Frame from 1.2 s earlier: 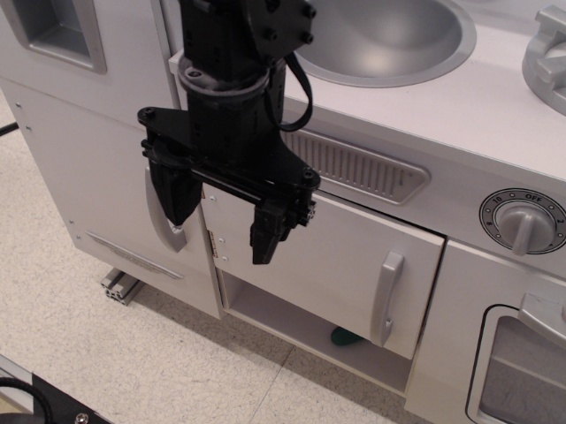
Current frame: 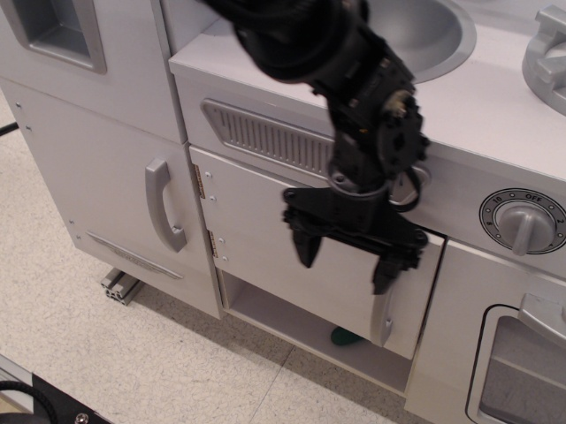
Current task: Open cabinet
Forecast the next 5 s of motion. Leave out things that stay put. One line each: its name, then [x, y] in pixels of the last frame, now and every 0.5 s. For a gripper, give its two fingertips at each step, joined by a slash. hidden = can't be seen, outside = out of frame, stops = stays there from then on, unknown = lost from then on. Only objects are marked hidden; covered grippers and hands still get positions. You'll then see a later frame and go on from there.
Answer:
white cabinet door with gray handle: [314, 253] [314, 253] [314, 253] [314, 253] [307, 262] [299, 273] [294, 280] [294, 280] [294, 281] [243, 297] [160, 323]
black robot gripper: [308, 267]/[378, 293] [332, 273]/[397, 301] [352, 279]/[402, 304] [366, 290]/[393, 306] [326, 289]/[359, 311] [273, 284]/[321, 318] [256, 259]/[319, 297] [309, 240]/[375, 275] [345, 253]/[408, 287] [286, 271]/[344, 305] [189, 285]/[241, 319]

